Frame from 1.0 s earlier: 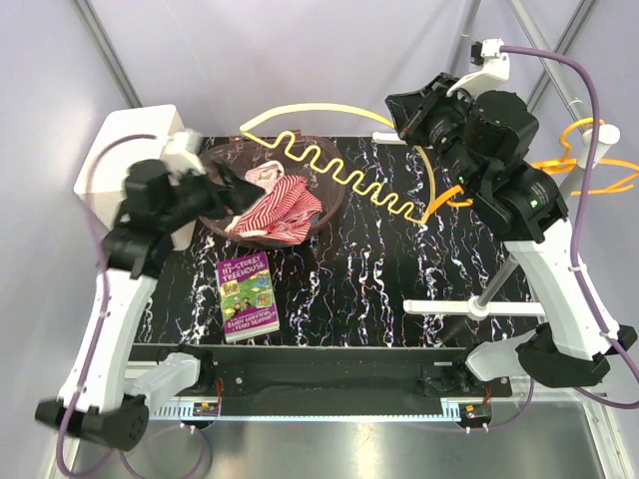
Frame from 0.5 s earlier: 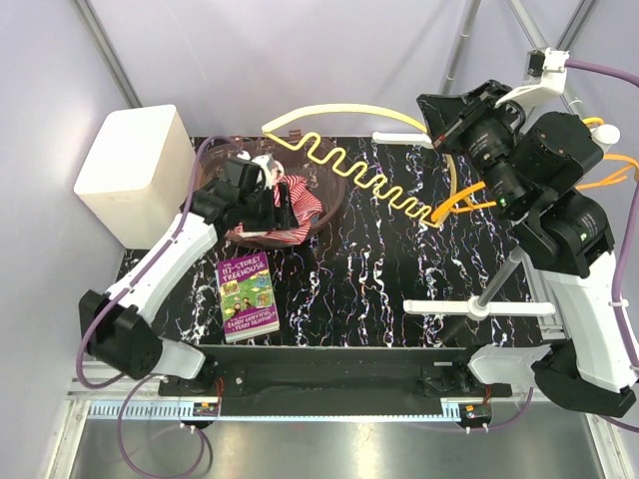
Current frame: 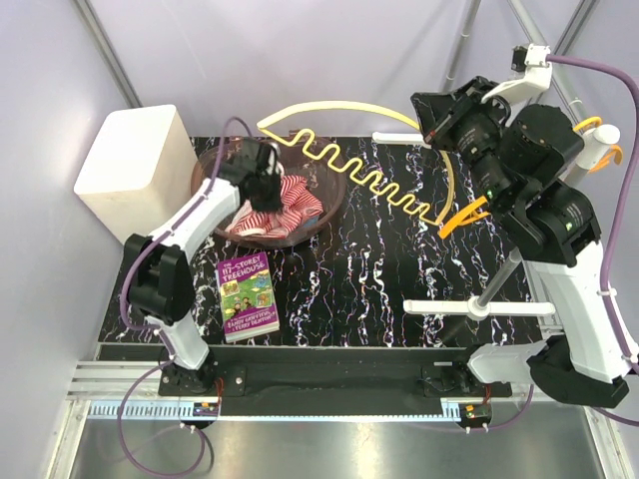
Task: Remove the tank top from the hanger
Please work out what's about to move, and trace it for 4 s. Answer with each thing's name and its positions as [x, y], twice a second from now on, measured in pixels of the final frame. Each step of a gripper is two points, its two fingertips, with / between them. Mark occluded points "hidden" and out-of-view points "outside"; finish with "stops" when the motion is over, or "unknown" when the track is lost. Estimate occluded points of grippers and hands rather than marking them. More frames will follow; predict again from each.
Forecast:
yellow wavy hanger: [362, 155] [365, 181] [375, 224] [375, 218] [397, 181] [460, 141] [516, 139] [522, 161] [523, 162]
orange hanger: [534, 184] [534, 190] [536, 193] [538, 194] [537, 194] [536, 192] [536, 192] [534, 186] [547, 192]
robot's left gripper: [279, 211]/[279, 211] [241, 172]/[268, 165] [270, 170]/[286, 185] [345, 233]/[351, 240] [348, 196]/[350, 197] [438, 154]/[439, 156] [475, 156]/[477, 157] [470, 183]/[478, 190] [333, 183]/[362, 209]
robot's right gripper: [420, 97]/[420, 97] [408, 106]/[408, 106] [381, 161]/[381, 161] [385, 165]/[385, 165] [438, 141]/[474, 134] outside outside [588, 191]/[607, 190] [410, 195]/[432, 182]

